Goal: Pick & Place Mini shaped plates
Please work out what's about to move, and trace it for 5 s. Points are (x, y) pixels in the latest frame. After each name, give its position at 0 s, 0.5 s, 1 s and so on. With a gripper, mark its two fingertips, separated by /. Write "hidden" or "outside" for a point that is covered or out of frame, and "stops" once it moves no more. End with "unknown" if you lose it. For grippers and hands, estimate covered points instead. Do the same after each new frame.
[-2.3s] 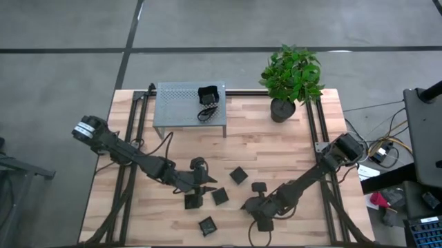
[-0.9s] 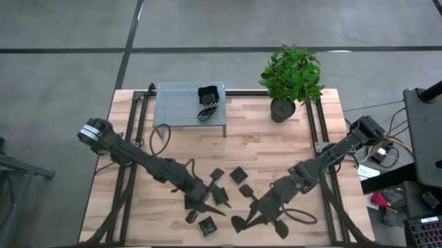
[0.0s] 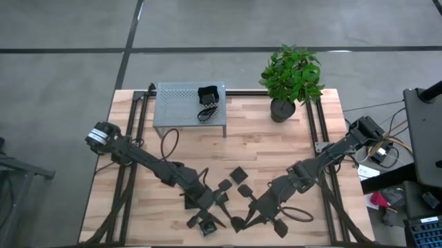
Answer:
black teardrop mini dish: (237, 223) (236, 223) (235, 223) (227, 196) (219, 169) (214, 144) (210, 120) (208, 111) stops
robot's left gripper: (229, 220)/(224, 226) (230, 220)/(227, 224) (229, 221)/(228, 221) (227, 220)/(227, 220) (222, 181)/(222, 181) (207, 126)/(207, 126) (208, 112)/(208, 112) (209, 112)/(210, 113) (208, 111)/(211, 114) (213, 128)/(216, 132) (218, 152)/(220, 156)
robot's right gripper: (242, 230)/(242, 230) (242, 229)/(242, 229) (241, 228)/(241, 228) (239, 225)/(236, 220) (245, 221)/(240, 212) (241, 207)/(239, 200) (241, 205)/(239, 199) (241, 205)/(239, 200) (241, 205)/(239, 200) (242, 200)/(241, 196) (245, 189)/(244, 187)

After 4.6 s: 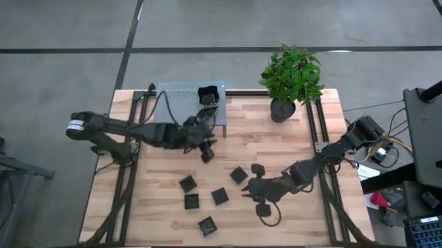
black square mini plate: (238, 175) (238, 175) (238, 175) (238, 175) (238, 176) (237, 184) (230, 200) (228, 201) (226, 199) stops
robot's left gripper: (215, 134)/(217, 138) (218, 155)/(219, 159) (217, 160)/(218, 165) (217, 160)/(218, 165) (217, 160)/(218, 165) (219, 168)/(219, 174) (221, 187)/(218, 192) (221, 195)/(219, 200) (222, 196)/(219, 201) (221, 197)/(219, 200) (219, 199)/(219, 200)
robot's right gripper: (242, 196)/(242, 192) (244, 187)/(243, 184) (242, 183)/(241, 179) (243, 182)/(242, 179) (243, 179)/(242, 178) (239, 188)/(239, 188) (233, 204)/(233, 204) (231, 205)/(231, 204) stops

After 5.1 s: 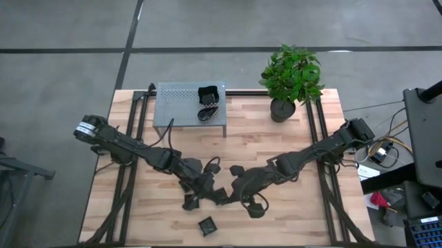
black square mini plate: (223, 198) (206, 169) (192, 137) (182, 111) stops
robot's left gripper: (219, 200)/(219, 200) (207, 173)/(207, 173) (188, 129)/(188, 129) (183, 115)/(183, 115) (183, 112)/(185, 115) (199, 138)/(200, 142) (207, 169)/(207, 175) (206, 179)/(206, 185) (214, 197)/(212, 202) (219, 204)/(217, 208) (219, 200)/(217, 203)
robot's right gripper: (229, 203)/(229, 202) (233, 200)/(231, 192) (233, 199)/(231, 191) (233, 199)/(231, 192) (233, 199)/(232, 193) (233, 196)/(233, 191) (226, 206)/(226, 202) (227, 201)/(226, 198) (230, 201)/(229, 198) stops

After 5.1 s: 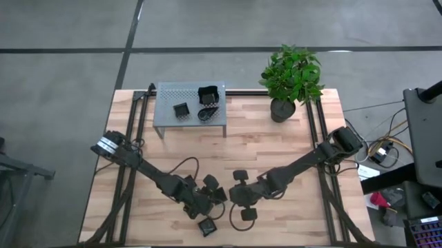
black square mini plate: (219, 196) (220, 196) (220, 196) (215, 184) (210, 172) (203, 156) (194, 136) (185, 116) (181, 108) stops
robot's left gripper: (219, 200)/(217, 202) (219, 202)/(218, 205) (218, 201)/(216, 203) (219, 199)/(217, 201) (219, 197)/(219, 197) (197, 149)/(197, 149) (181, 115)/(181, 115) (184, 112)/(184, 112) (183, 112)/(184, 112) (184, 114)/(187, 119) (193, 156)/(193, 161)

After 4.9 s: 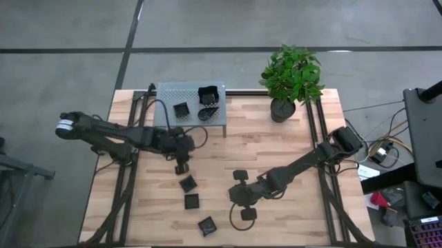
black square mini plate: (188, 183) (188, 183) (188, 183) (188, 183) (187, 180) (186, 177) (185, 167) (183, 129) (181, 108) stops
robot's left gripper: (193, 149)/(194, 154) (198, 180)/(198, 185) (198, 193)/(198, 198) (196, 188)/(197, 193) (193, 186)/(195, 192) (192, 188)/(192, 188) (190, 175)/(190, 175) (185, 130)/(185, 130) (183, 110)/(183, 110) stops

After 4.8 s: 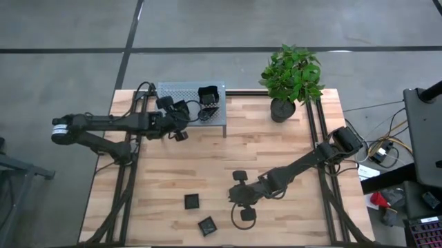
black square mini plate: (191, 201) (191, 201) (191, 201) (191, 201) (191, 201) (191, 201) (192, 200) (190, 187) (188, 143) (184, 128) (181, 113)
robot's left gripper: (184, 111)/(184, 111) (183, 109)/(185, 113) (193, 137)/(194, 142) (196, 188)/(195, 193) (196, 208)/(196, 213) (197, 211)/(196, 216) (195, 208)/(195, 211) (191, 198)/(191, 198) (189, 143)/(189, 143) (183, 111)/(183, 111) (184, 110)/(184, 110)

